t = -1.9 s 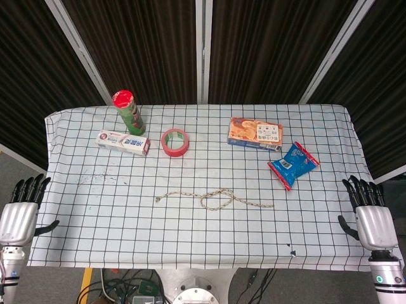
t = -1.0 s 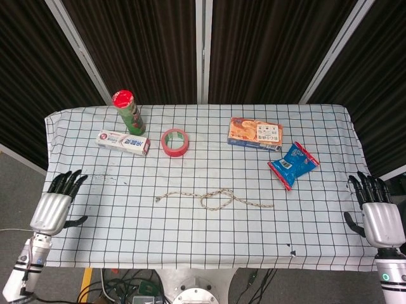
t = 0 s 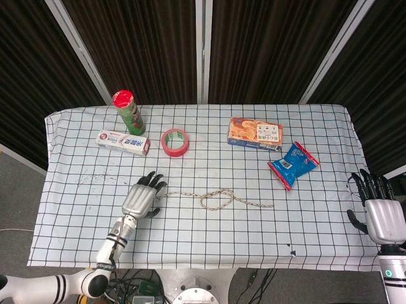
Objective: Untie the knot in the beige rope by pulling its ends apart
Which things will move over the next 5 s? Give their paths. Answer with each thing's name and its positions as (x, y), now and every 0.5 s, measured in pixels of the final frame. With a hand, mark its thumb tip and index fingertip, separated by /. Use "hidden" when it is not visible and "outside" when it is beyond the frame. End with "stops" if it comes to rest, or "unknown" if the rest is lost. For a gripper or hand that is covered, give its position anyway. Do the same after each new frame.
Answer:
left robot hand: (159, 209)/(166, 184) (166, 202)/(171, 184) (165, 200)/(167, 189) (164, 198)/(164, 191) (163, 197)/(163, 192) (163, 196)/(163, 193) (163, 195)/(163, 192) (157, 192)/(158, 189) stops
right robot hand: (349, 211)/(353, 174) (351, 210)/(357, 172) (353, 210)/(358, 172) (353, 209)/(358, 172) (353, 208)/(359, 172) (353, 208)/(359, 172) (348, 207)/(353, 171) (327, 213)/(326, 183) (303, 214)/(299, 190) (286, 212)/(282, 193) (275, 209)/(271, 194)

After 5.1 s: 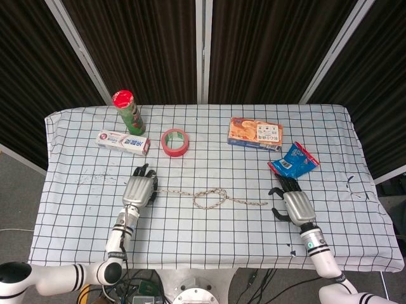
left robot hand: (155, 192)/(155, 189) (155, 192)/(155, 188) (154, 191)/(154, 188) (154, 191)/(154, 188) (154, 191)/(154, 188) (154, 191)/(154, 188) (153, 191)/(153, 189) (150, 190)/(150, 188) (142, 188)/(142, 185) (132, 188)/(132, 185) (116, 186)/(116, 183)
right robot hand: (273, 209)/(269, 194) (266, 208)/(262, 196) (263, 207)/(259, 198) (262, 207)/(259, 199) (261, 206)/(259, 200) (261, 205)/(260, 201) (261, 205)/(260, 202) (264, 205)/(263, 202) (272, 205)/(272, 202) (285, 206)/(285, 203) (299, 208)/(299, 205)

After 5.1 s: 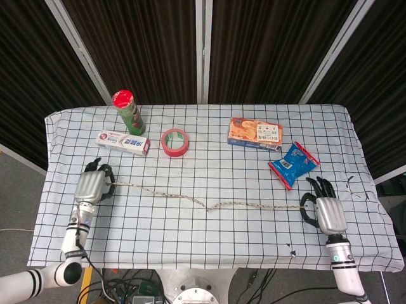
left robot hand: (113, 186)/(113, 182) (104, 189)/(104, 186) (102, 193)/(102, 189) (104, 195)/(104, 192) (106, 197)/(106, 193) (108, 198)/(107, 194) (108, 198)/(108, 194) (108, 198)/(108, 194) (107, 198)/(108, 191) (102, 193)/(103, 178) (77, 206)/(72, 177)
right robot hand: (302, 208)/(301, 205) (310, 213)/(310, 209) (313, 215)/(312, 212) (312, 215)/(312, 212) (312, 216)/(312, 212) (312, 216)/(312, 213) (312, 216)/(312, 214) (313, 217)/(312, 213) (316, 217)/(315, 206) (324, 214)/(324, 195) (341, 221)/(342, 191)

